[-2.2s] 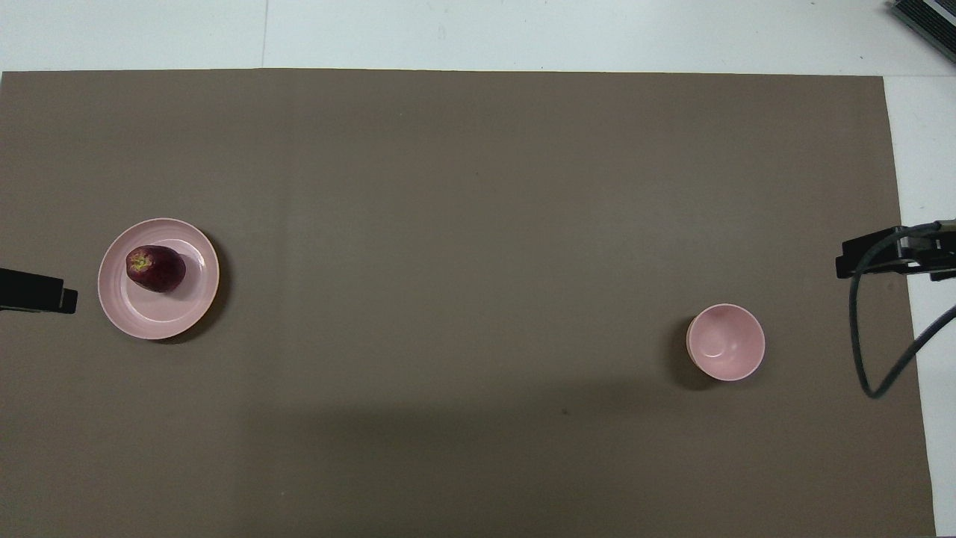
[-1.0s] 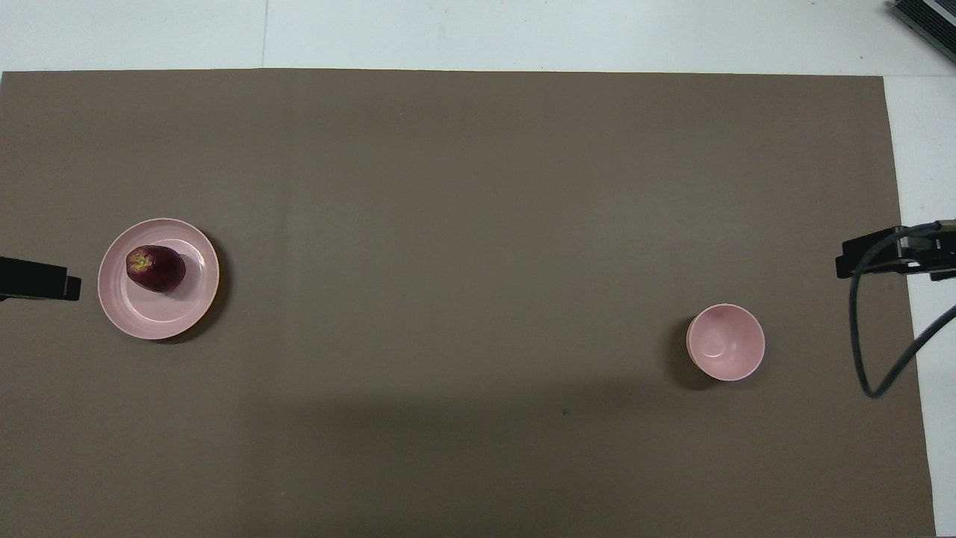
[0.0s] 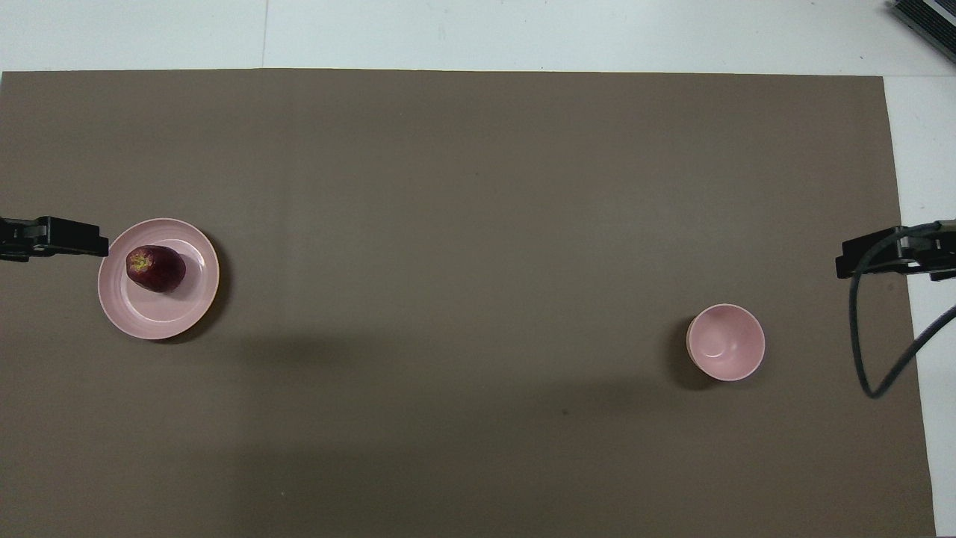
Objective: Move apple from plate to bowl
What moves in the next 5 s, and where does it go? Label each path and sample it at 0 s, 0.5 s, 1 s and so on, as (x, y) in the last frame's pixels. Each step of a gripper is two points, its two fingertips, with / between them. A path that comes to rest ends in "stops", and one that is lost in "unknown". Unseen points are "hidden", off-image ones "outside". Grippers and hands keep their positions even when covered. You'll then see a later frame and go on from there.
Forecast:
dark red apple: (155, 267) (155, 267) (155, 267) (157, 267) (159, 259) (182, 230) (243, 226) (304, 245) (369, 275) (426, 301) (440, 299)
robot's left gripper: (97, 249)/(24, 256) (158, 260)/(100, 265) (180, 263)/(126, 268) (182, 270)/(141, 273) (185, 259)/(146, 261) (191, 226)/(152, 227) (272, 228)/(237, 232) (316, 241)/(286, 249) (391, 283)/(362, 289) (451, 302)/(417, 305) (468, 304)/(432, 307)
robot's right gripper: (932, 270)/(844, 268) (932, 270)/(844, 268) (934, 270)/(846, 267) (934, 270)/(846, 268) (936, 271)/(848, 268) (889, 283)/(809, 281) (761, 304)/(706, 294) (650, 313)/(607, 290) (564, 302)/(526, 257) (503, 309)/(475, 245) (487, 318)/(467, 247)

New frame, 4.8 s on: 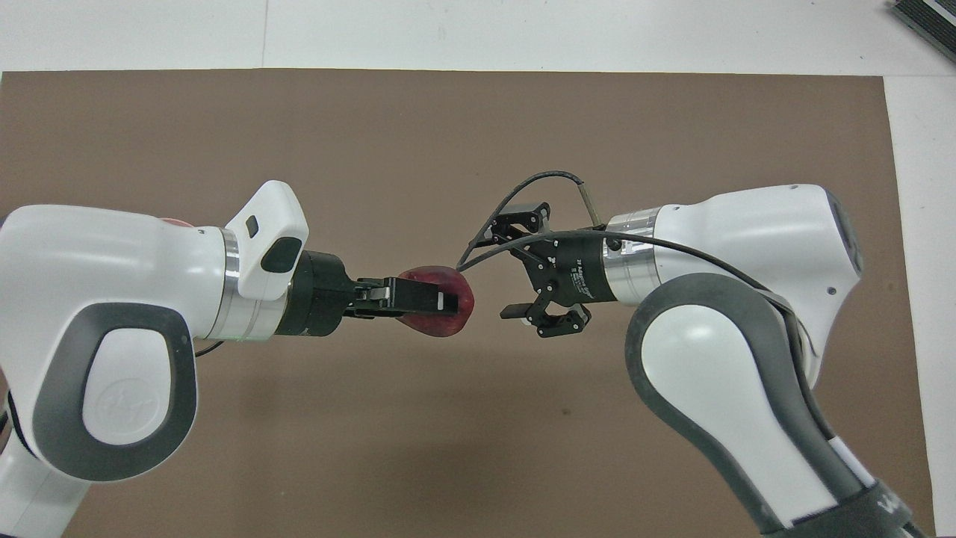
dark red apple: (435, 300) (449, 296) (455, 300) (466, 300) (475, 297) (546, 279) (666, 292) (734, 324) (736, 333) (731, 346) (728, 346)
robot's left gripper: (462, 300)/(427, 303) (470, 296)/(434, 300) (476, 298)/(440, 304) (484, 298)/(442, 313) (402, 283)/(341, 299) (247, 268)/(170, 272) (130, 259)/(49, 256) (121, 259)/(36, 254) (119, 269)/(37, 267) (109, 294)/(25, 292) (109, 293)/(25, 291)
robot's right gripper: (493, 311)/(471, 242) (475, 327)/(459, 253) (457, 333)/(444, 270) (471, 334)/(456, 273) (542, 312)/(523, 253) (586, 298)/(555, 249) (688, 297)/(644, 266) (755, 323)/(708, 303) (774, 346)/(732, 329) (751, 351)/(711, 336) (782, 320)/(725, 304)

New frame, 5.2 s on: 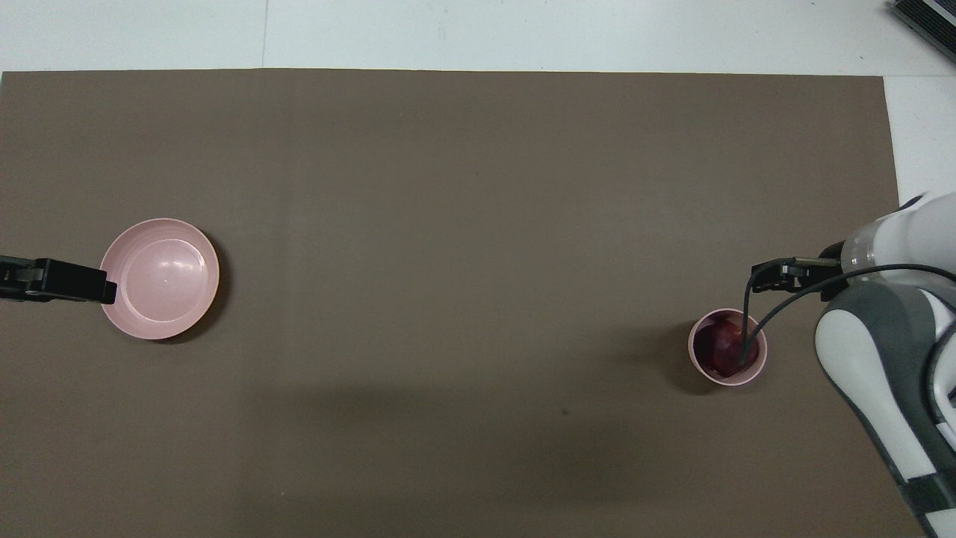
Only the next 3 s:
robot's right gripper: (819, 293)/(755, 285) (880, 250)/(804, 247) (927, 264)/(841, 261) stops

